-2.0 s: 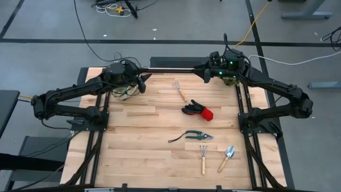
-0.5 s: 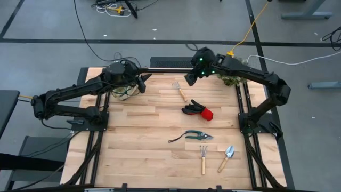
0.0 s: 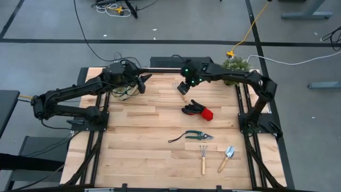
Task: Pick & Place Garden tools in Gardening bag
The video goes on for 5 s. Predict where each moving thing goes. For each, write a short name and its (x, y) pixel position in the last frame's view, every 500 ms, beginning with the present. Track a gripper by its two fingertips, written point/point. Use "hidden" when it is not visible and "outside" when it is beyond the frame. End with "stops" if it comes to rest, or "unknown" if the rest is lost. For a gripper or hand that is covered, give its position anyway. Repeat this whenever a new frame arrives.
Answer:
small hand rake with wooden handle: (180, 91) (180, 91) (180, 91) (180, 91) (180, 91) (180, 91) (180, 87) (180, 75) (181, 71) (181, 72) (179, 74)
robot's left gripper: (149, 70)/(152, 75) (149, 70)/(152, 75) (149, 70)/(152, 75) (149, 70)/(152, 75) (149, 70)/(152, 75) (149, 70)/(152, 75) (149, 70)/(152, 75) (149, 70)/(152, 75) (150, 70)/(153, 75) (154, 73)/(156, 80) (157, 81)/(158, 88)
robot's right gripper: (181, 87)/(186, 82) (181, 92)/(186, 87) (180, 95)/(184, 90) (179, 95)/(184, 90) (180, 94)/(182, 92) (181, 94)/(182, 92) (179, 89)/(181, 88) (180, 79)/(182, 77) (182, 75)/(184, 74) (181, 80)/(182, 79) (179, 79)/(180, 79)

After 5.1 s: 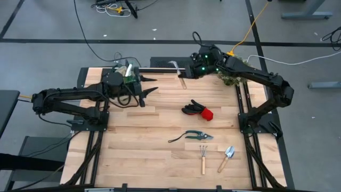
small hand rake with wooden handle: (179, 75) (178, 63) (176, 63) (175, 66) (175, 68) (174, 70) (173, 72) stops
robot's left gripper: (157, 80)/(158, 87) (157, 80)/(158, 87) (157, 79)/(158, 85) (161, 81)/(160, 85) (168, 81)/(168, 83) (172, 82)/(173, 84) (176, 81)/(177, 84) (176, 83)/(176, 85) (178, 83)/(178, 85) (180, 81)/(180, 83) (180, 82)/(180, 83)
robot's right gripper: (179, 76)/(180, 76) (177, 63)/(179, 64) (175, 64)/(176, 65) (175, 67)/(175, 68) (175, 69)/(175, 70) (174, 71)/(175, 72) (173, 73)/(174, 74) stops

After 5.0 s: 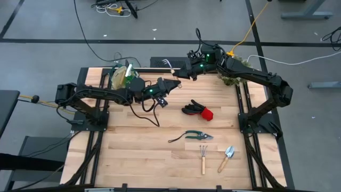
small hand rake with wooden handle: (173, 73) (173, 73) (173, 73) (173, 73) (174, 76) (167, 73) (160, 70) (148, 67) (132, 66) (128, 69) (126, 72)
robot's left gripper: (180, 82)/(180, 83) (180, 82)/(180, 83) (180, 82)/(180, 83) (180, 82)/(180, 83) (180, 85)/(180, 86) (181, 83)/(181, 85) (173, 79)/(174, 81) (155, 69)/(157, 72) (138, 58)/(140, 61) (134, 59)/(136, 61) (132, 61)/(134, 63)
robot's right gripper: (173, 75)/(174, 76) (173, 75)/(174, 75) (173, 74)/(174, 75) (172, 74)/(174, 77) (177, 65)/(179, 68) stops

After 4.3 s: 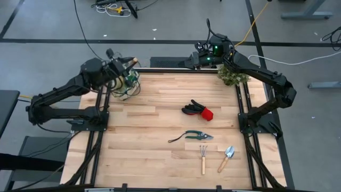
small hand rake with wooden handle: (128, 68) (127, 71) (125, 74) (123, 77) (122, 78) (121, 80) (121, 82) stops
robot's left gripper: (135, 59)/(137, 62) (133, 58)/(135, 61) (129, 64)/(131, 66) (124, 66)/(126, 68) (121, 69)/(123, 70) (118, 67)/(121, 68) (120, 69)/(123, 70) (120, 69)/(123, 70) (119, 69)/(124, 71) (129, 69)/(133, 71) (137, 67)/(140, 69)

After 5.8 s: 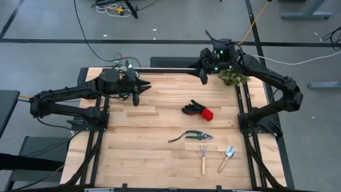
robot's right gripper: (187, 73)/(188, 68) (186, 91)/(186, 85) (192, 107)/(192, 100) (198, 119)/(199, 111) (202, 130)/(202, 123) (208, 142)/(207, 133) (216, 152)/(214, 144) (225, 161)/(219, 154) (230, 167)/(224, 160) (229, 165)/(224, 159) (228, 164)/(224, 159)

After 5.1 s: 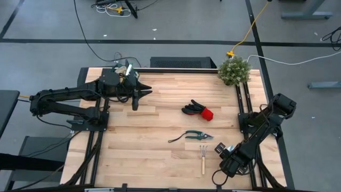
small trowel with wooden handle: (226, 158) (226, 158) (226, 159) hidden hidden hidden hidden hidden hidden (182, 109) (177, 101)
robot's right gripper: (228, 163)/(223, 159) (227, 163)/(223, 159) (227, 163)/(224, 160) (227, 163)/(224, 161) (228, 165)/(226, 163) (226, 164)/(224, 162) (220, 157)/(218, 155) (212, 149)/(210, 147) (201, 134)/(201, 131) (187, 117)/(187, 115) (174, 101)/(175, 99)

